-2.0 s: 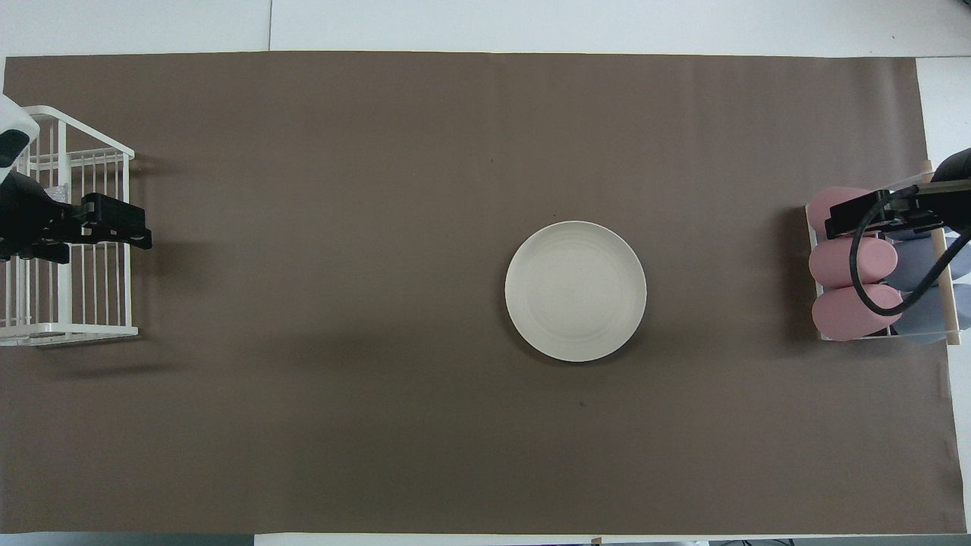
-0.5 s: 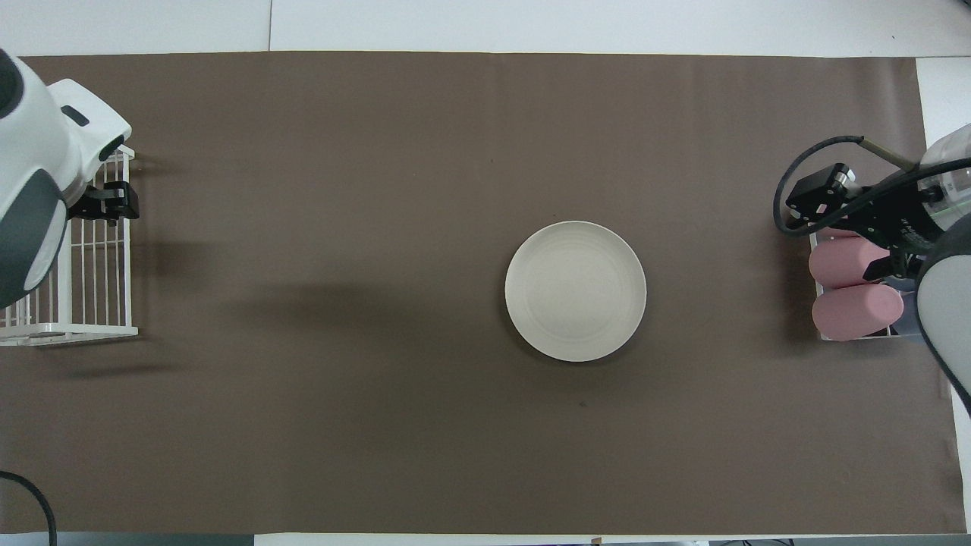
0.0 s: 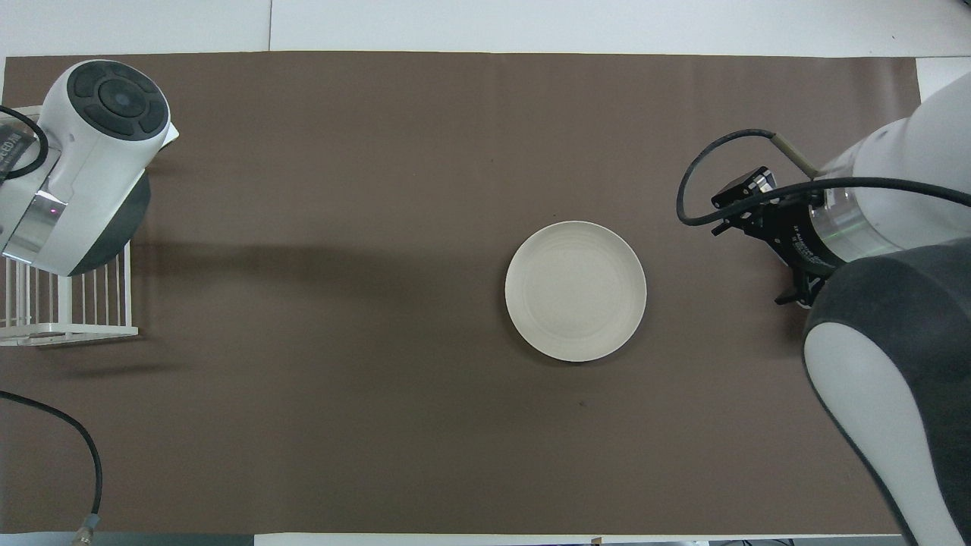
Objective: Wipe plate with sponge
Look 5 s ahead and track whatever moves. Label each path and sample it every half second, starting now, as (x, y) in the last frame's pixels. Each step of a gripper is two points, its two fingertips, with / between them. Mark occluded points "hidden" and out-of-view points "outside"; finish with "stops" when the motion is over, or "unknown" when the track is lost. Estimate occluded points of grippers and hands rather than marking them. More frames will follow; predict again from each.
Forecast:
silver mesh sponge: hidden hidden hidden hidden hidden (140, 226) (216, 216) (311, 247) (366, 291) (398, 308) (396, 307)
robot's left gripper: (98, 194)/(13, 181) (91, 201)/(8, 191) (73, 207)/(14, 200) (44, 204)/(39, 204) (33, 192)/(28, 191) (132, 208)/(127, 209) (203, 197)/(200, 200) (298, 230)/(297, 233) (354, 271)/(354, 273) (388, 286)/(389, 288) (385, 284)/(385, 286)
robot's right gripper: (755, 291)/(701, 225) (669, 272)/(638, 197) (563, 292)/(537, 219) (556, 295)/(529, 224) (560, 278)/(534, 207) (533, 296)/(510, 223) (503, 303)/(491, 235) (477, 317)/(467, 243) (442, 304)/(433, 230) (416, 319)/(405, 244) (425, 318)/(415, 253)

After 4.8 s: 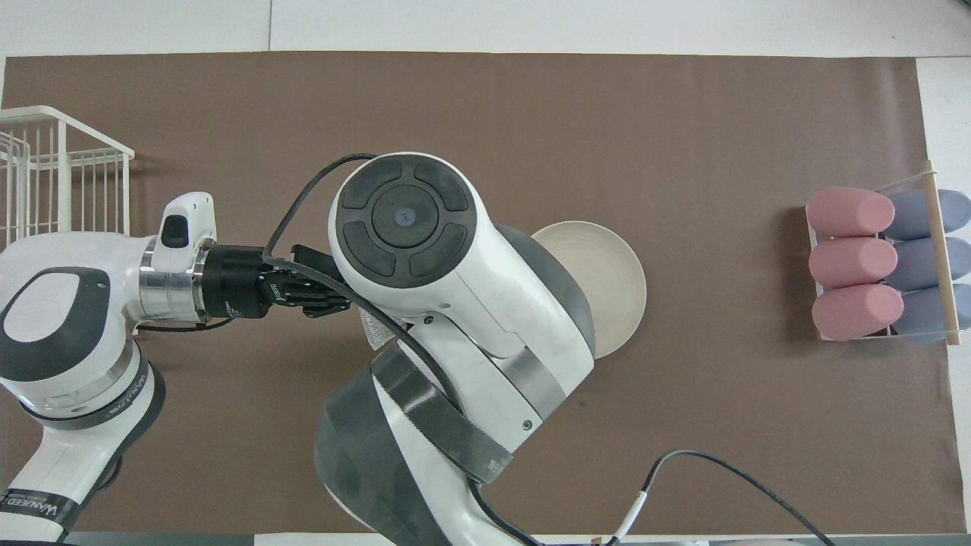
silver mesh sponge: (398, 308) (393, 307) (390, 300) (407, 281) (464, 286) (528, 310) (537, 312) (570, 302) (569, 302) (532, 313) (557, 302)
robot's left gripper: (387, 285)/(387, 287) (382, 283)/(382, 285) (376, 279)/(376, 281) (374, 271)/(377, 294) (365, 265)/(370, 299) (364, 284)/(356, 310) (331, 304)/(301, 317) (279, 294)/(236, 298) (266, 281)/(224, 289) stops
robot's right gripper: (420, 319)/(409, 246) (423, 308)/(418, 270) (413, 286)/(411, 275) (440, 268)/(439, 260) (528, 270)/(527, 264) (553, 301)/(551, 295) (559, 303)/(557, 298) (597, 284)/(594, 279) (586, 286)/(583, 281) (544, 300)/(542, 295) (571, 285)/(568, 280)

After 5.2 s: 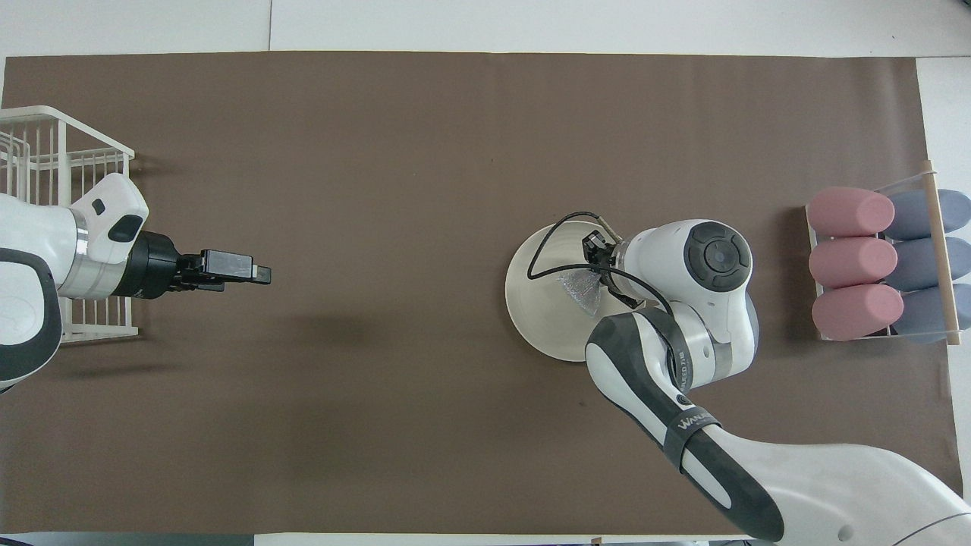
silver mesh sponge: (584, 288) (566, 295) (519, 316) (487, 312) (432, 311) stops
robot's left gripper: (265, 275)/(222, 283) (264, 271)/(220, 279) (263, 268)/(220, 276) (261, 264)/(218, 272) (303, 267)/(279, 282) (319, 282)/(316, 292) (390, 298)/(380, 302) (406, 303)/(400, 306) (406, 303)/(406, 303) (407, 304)/(406, 304) (390, 308)/(389, 308)
robot's right gripper: (595, 274)/(591, 269) (581, 280)/(578, 275) (541, 303)/(538, 298) (498, 299)/(497, 293) (452, 305)/(450, 297) (448, 308)/(447, 300) (448, 308)/(447, 300) (451, 306)/(449, 298) (452, 305)/(450, 297) (501, 312)/(473, 258) (654, 290)/(590, 239)

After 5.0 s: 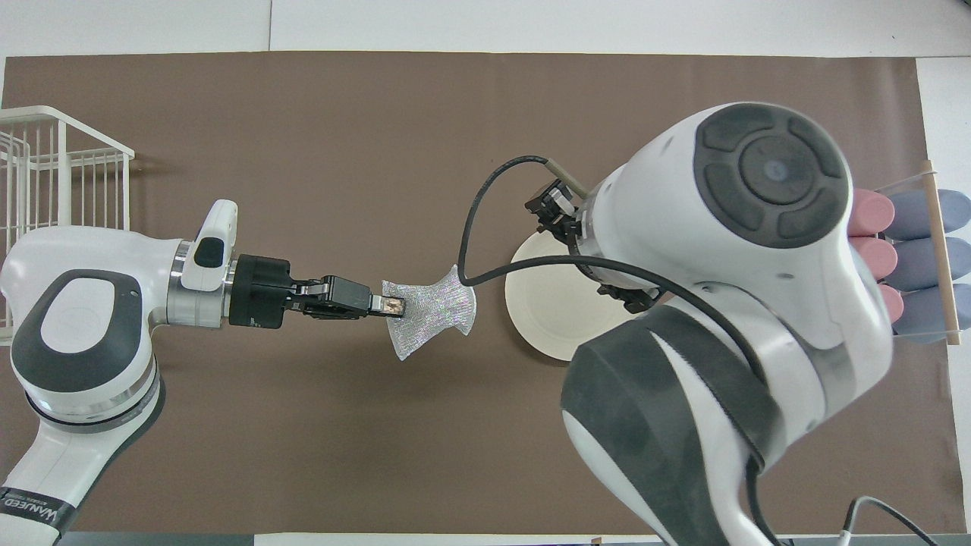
silver mesh sponge: (429, 312) (388, 333) (363, 350) hidden hidden (49, 315) hidden (41, 228) stops
robot's left gripper: (393, 308)/(392, 308) (374, 325)/(372, 326) (339, 339)/(336, 340) (226, 337)/(224, 337) (119, 311)/(116, 311) (34, 268)/(31, 267) (34, 218)/(31, 217) (52, 216)/(49, 216) (63, 213)/(55, 213) (94, 212)/(27, 207) (89, 199)/outside
robot's right gripper: (638, 286)/(577, 233) (787, 269)/(705, 247) (805, 268)/(721, 262) (857, 243)/(775, 244) (928, 254)/(847, 250) (927, 236)/(846, 238) (925, 225)/(845, 227) stops

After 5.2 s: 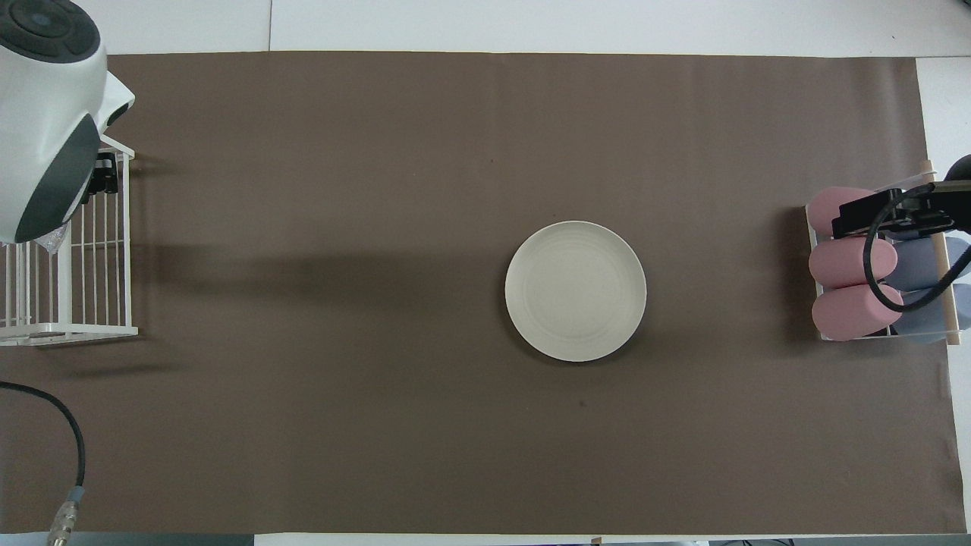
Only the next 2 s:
robot's left gripper: (75, 196)/outside (73, 203)/outside (91, 229)/(1, 248) (133, 234)/(52, 250) (133, 241)/(52, 251)

